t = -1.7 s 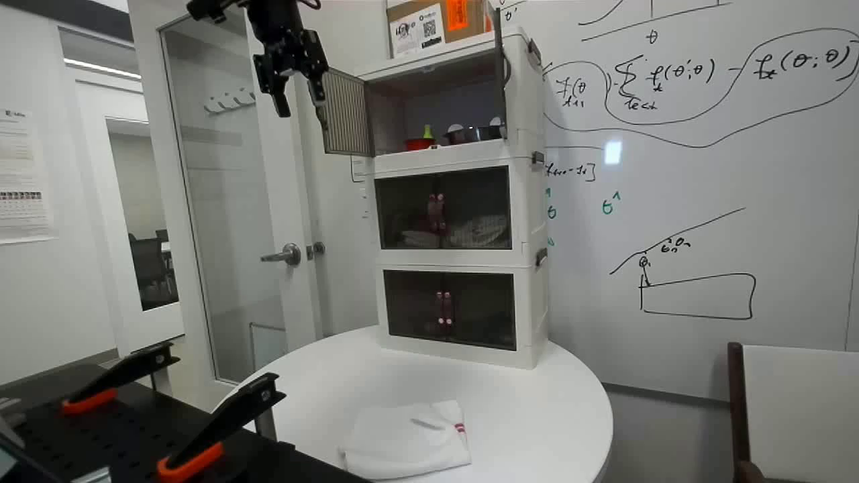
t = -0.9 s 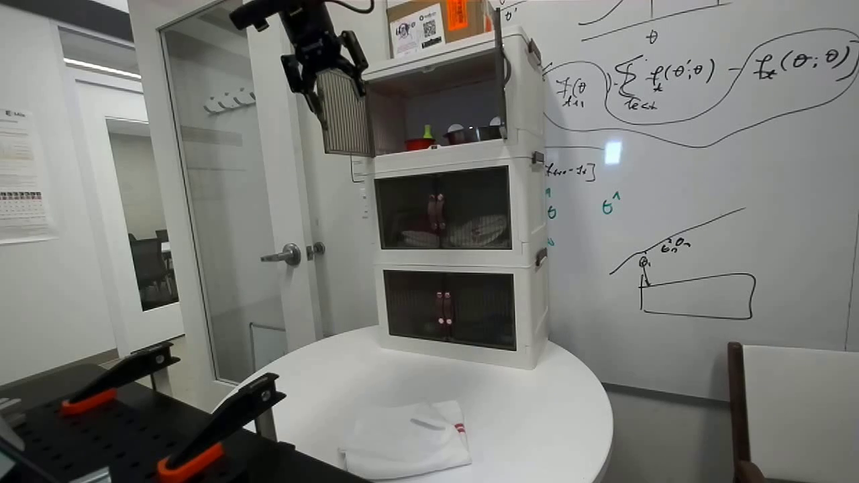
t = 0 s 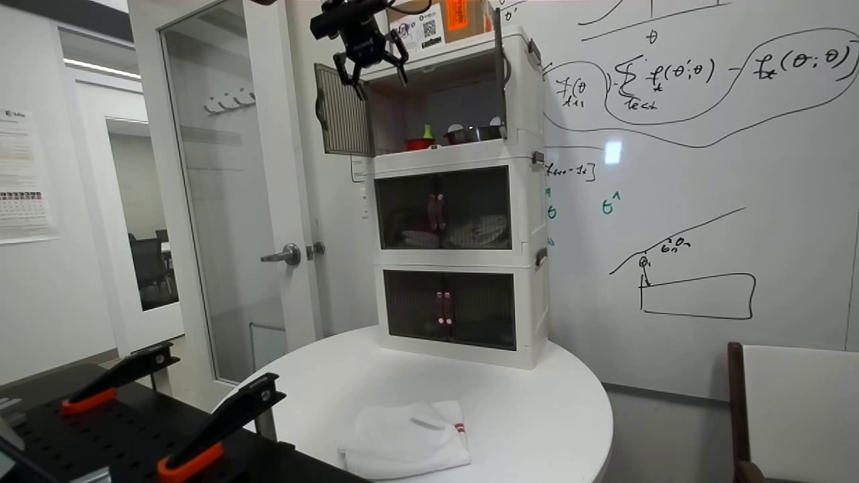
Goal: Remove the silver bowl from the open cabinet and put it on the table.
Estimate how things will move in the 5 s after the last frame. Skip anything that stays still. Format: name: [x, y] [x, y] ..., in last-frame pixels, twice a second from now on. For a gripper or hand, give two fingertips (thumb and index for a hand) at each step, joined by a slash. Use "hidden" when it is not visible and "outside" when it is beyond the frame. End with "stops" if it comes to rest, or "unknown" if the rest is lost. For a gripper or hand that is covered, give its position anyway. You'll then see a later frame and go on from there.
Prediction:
gripper: [405, 87]/[369, 101] [406, 103]/[369, 116] [414, 125]/[379, 139] [439, 119]/[409, 141] [446, 119]/[419, 144] [450, 119]/[424, 144] [451, 119]/[424, 144] [451, 119]/[424, 144] [451, 121]/[425, 145] [447, 131]/[418, 150] [457, 134]/[427, 151]

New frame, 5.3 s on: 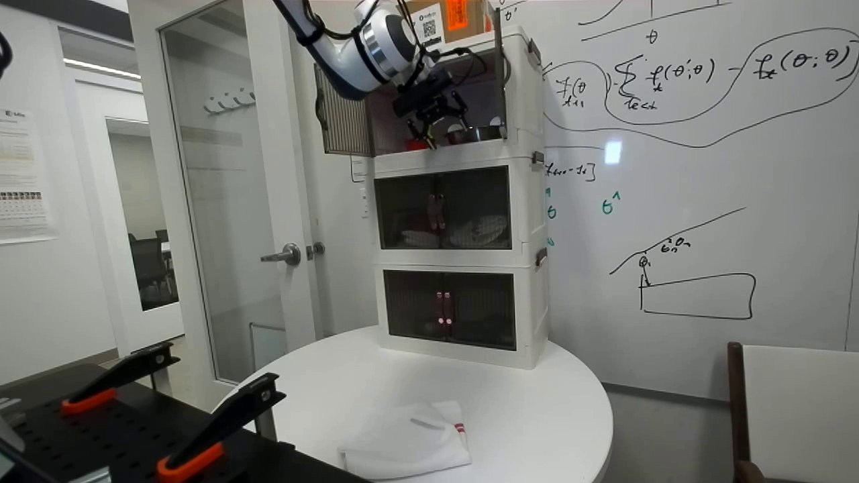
silver bowl: [474, 140] [474, 140] [474, 140] [474, 140] [474, 140] [474, 140] [473, 142] [470, 137] [468, 125] [466, 108] [446, 117]
gripper: [465, 131]/[436, 148] [467, 129]/[439, 148] [465, 125]/[439, 146] [473, 112]/[449, 135] [468, 127]/[449, 145] [462, 138]/[456, 143] [460, 139]/[457, 142] [448, 137]/[446, 139] [444, 124]/[442, 127] [445, 103]/[442, 105] [416, 114]/[413, 116]

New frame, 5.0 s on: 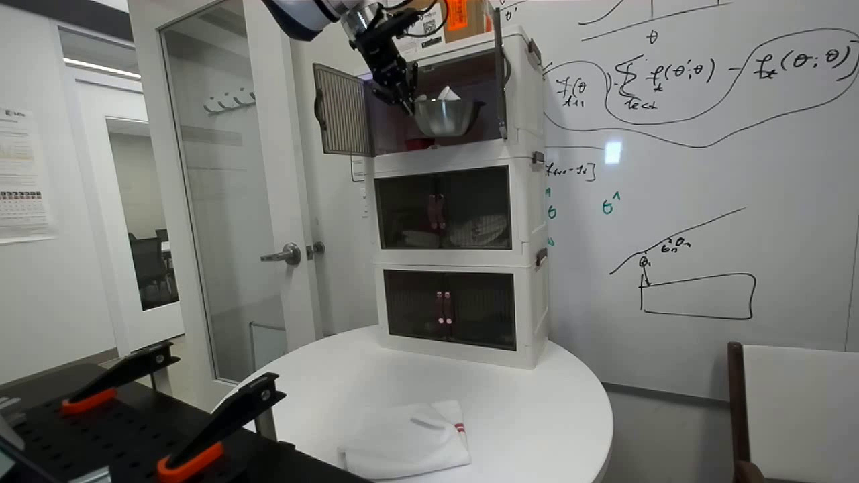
silver bowl: [446, 117] [430, 132] [421, 184] [437, 228] [438, 248] [436, 293] [438, 346] [437, 370] [442, 380] [453, 377] [467, 369]
gripper: [416, 114]/[413, 116] [398, 132]/[394, 134] [389, 183]/[385, 186] [404, 231]/[400, 234] [404, 231]/[400, 234] [400, 287]/[396, 289] [403, 343]/[399, 346] [399, 367]/[396, 370] [405, 380]/[402, 382] [420, 377]/[417, 379] [433, 369]/[430, 371]

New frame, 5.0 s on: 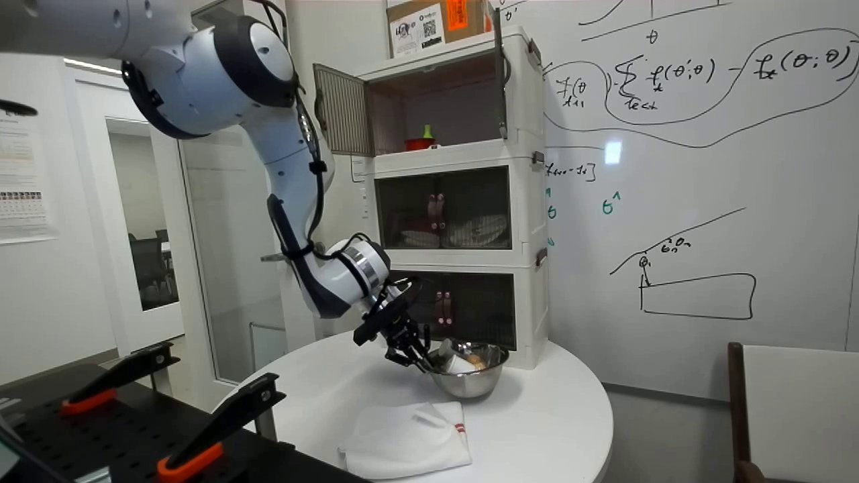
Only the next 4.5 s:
human hand: outside outside outside [137, 286]/[141, 293] [71, 307]/[81, 313] [40, 322]/[56, 329] outside outside outside outside
gripper: [433, 369]/[430, 371] [437, 372]/[434, 374] [441, 368]/[426, 377] [437, 331]/[406, 342] [412, 324]/[377, 325] [419, 301]/[382, 302] [429, 246]/[392, 250] [420, 187]/[381, 193] [421, 136]/[381, 144] [422, 108]/[382, 117]

